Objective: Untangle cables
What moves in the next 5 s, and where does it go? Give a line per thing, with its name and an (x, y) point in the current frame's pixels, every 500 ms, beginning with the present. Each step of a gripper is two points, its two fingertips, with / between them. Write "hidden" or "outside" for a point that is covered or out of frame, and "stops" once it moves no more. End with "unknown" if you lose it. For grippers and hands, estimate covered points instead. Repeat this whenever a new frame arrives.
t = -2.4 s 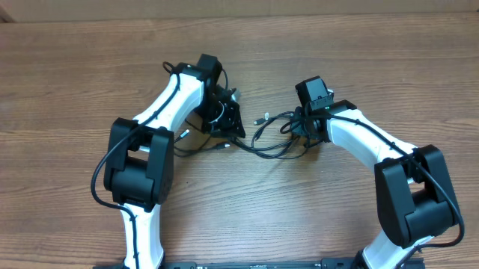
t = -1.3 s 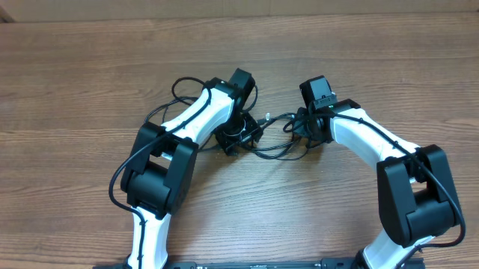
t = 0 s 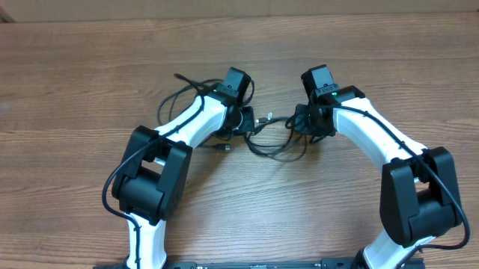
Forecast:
thick black USB cable: (222, 123) (233, 121) (238, 120) (240, 120) (241, 120) (242, 120) (243, 120) (244, 119) (245, 118) (245, 118) (241, 117)
thin black cable: (280, 137) (279, 145) (278, 150) (277, 153) (276, 155) (280, 154) (286, 153) (292, 151) (298, 150) stops
robot's left gripper: (244, 129)/(244, 129) (254, 126)/(254, 126) (257, 128)/(258, 128) (258, 128)/(258, 128) (258, 130)/(258, 130) (258, 130)/(258, 130) (254, 130)/(255, 130) (237, 130)/(240, 131) (233, 128)/(246, 131) (252, 128)/(266, 130) (253, 136)/(272, 136)
robot's right gripper: (304, 128)/(305, 128) (303, 136)/(312, 138) (303, 151)/(311, 153) (300, 148)/(311, 150) (287, 138)/(302, 140) (286, 142)/(298, 143) (295, 144)/(308, 145) (316, 146)/(334, 147) (318, 134)/(340, 136) (312, 140)/(331, 144) (318, 140)/(335, 145)

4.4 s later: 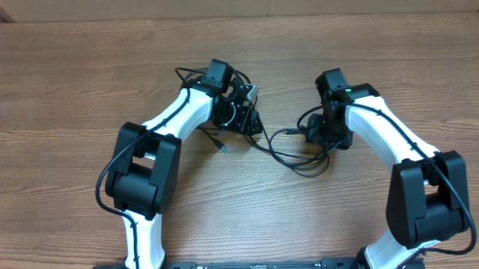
thin black cable: (298, 150) (301, 150) (301, 150) (300, 151) (297, 151) (294, 145) (292, 140) (298, 139) stops
robot's left gripper: (247, 127)/(263, 130) (252, 136)/(272, 136) (259, 132)/(265, 131) (263, 132)/(263, 132) (262, 135)/(262, 135) (250, 133)/(252, 134) (221, 125)/(234, 126) (214, 123)/(229, 124) (212, 123)/(234, 123) stops
robot's right gripper: (311, 141)/(330, 144) (318, 140)/(336, 145) (318, 141)/(335, 147) (316, 144)/(335, 150) (326, 164)/(330, 165) (319, 132)/(319, 132) (309, 122)/(309, 122) (337, 122)/(338, 122) (316, 128)/(346, 141) (310, 136)/(326, 144) (318, 127)/(318, 127)

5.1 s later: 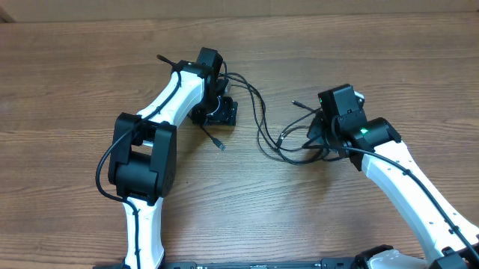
thin black cable: (298, 138) (298, 142) (297, 137) (294, 129) (293, 140) stops
robot's right gripper: (323, 131)/(323, 131) (337, 148)/(337, 148) (275, 109)/(275, 109) (262, 83)/(262, 83) (290, 106)/(291, 106) (289, 117)/(304, 121) (319, 124)/(343, 136) (341, 138)/(358, 149) (329, 147)/(334, 151) (323, 156)/(327, 160) (321, 155)/(325, 159)

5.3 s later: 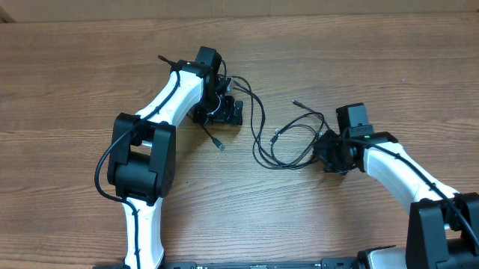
robot's left gripper: (215, 122)/(242, 123) (215, 122)/(242, 123) (215, 122)/(242, 123) (218, 122)/(239, 123) (223, 121)/(245, 122) (225, 121)/(247, 122) (236, 125)/(256, 128) (254, 118)/(264, 120) (256, 120)/(256, 120) (252, 129)/(253, 130) (268, 131)/(271, 132)
robot's right gripper: (316, 153)/(319, 156) (310, 153)/(315, 157) (311, 154)/(316, 158) (315, 159)/(315, 159) (289, 140)/(289, 140) (305, 146)/(311, 147) (316, 137)/(346, 151) (331, 130)/(361, 149) stops

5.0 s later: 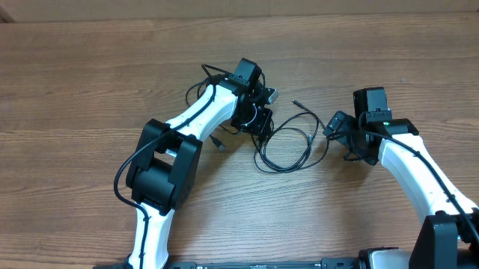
thick black USB cable: (248, 124) (248, 124) (248, 124) (248, 124) (247, 124) (246, 123) (246, 123) (246, 123) (245, 123) (244, 122) (247, 111)
robot's left gripper: (268, 131)/(271, 132) (259, 125)/(268, 128) (262, 126)/(269, 128) (260, 126)/(266, 127) (261, 124)/(266, 125) (260, 124)/(265, 125) (261, 124)/(267, 126) (260, 122)/(265, 124) (259, 128)/(259, 128) (248, 136)/(248, 136) (262, 71)/(262, 71)

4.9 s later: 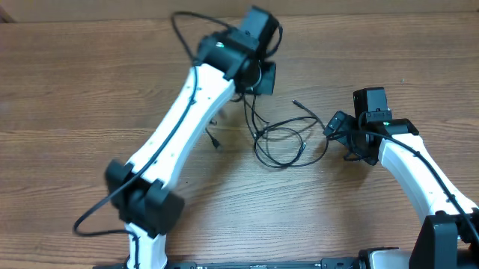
thick black USB cable: (247, 116) (245, 90) (239, 85) (240, 111) (247, 134) (247, 148) (250, 154) (251, 152) (250, 148) (242, 133) (222, 100)
thin black cable: (289, 139) (274, 137) (260, 137) (254, 140) (257, 141) stops
robot's left gripper: (259, 84)/(259, 84) (249, 27)/(249, 27) (219, 27)/(219, 27) (254, 55)/(254, 55) (255, 118)/(255, 118) (254, 139)/(254, 139) (267, 156)/(267, 156) (273, 159)/(273, 159) (275, 159)/(275, 159) (267, 102)/(268, 102) (210, 15)/(211, 15)
robot's right gripper: (331, 130)/(361, 148) (331, 130)/(361, 148) (331, 130)/(361, 148) (323, 134)/(353, 152) (291, 132)/(312, 136) (308, 126)/(325, 132) (300, 132)/(316, 135) (287, 126)/(299, 128) (282, 137)/(296, 139) (288, 145)/(297, 147) (293, 150)/(301, 152)

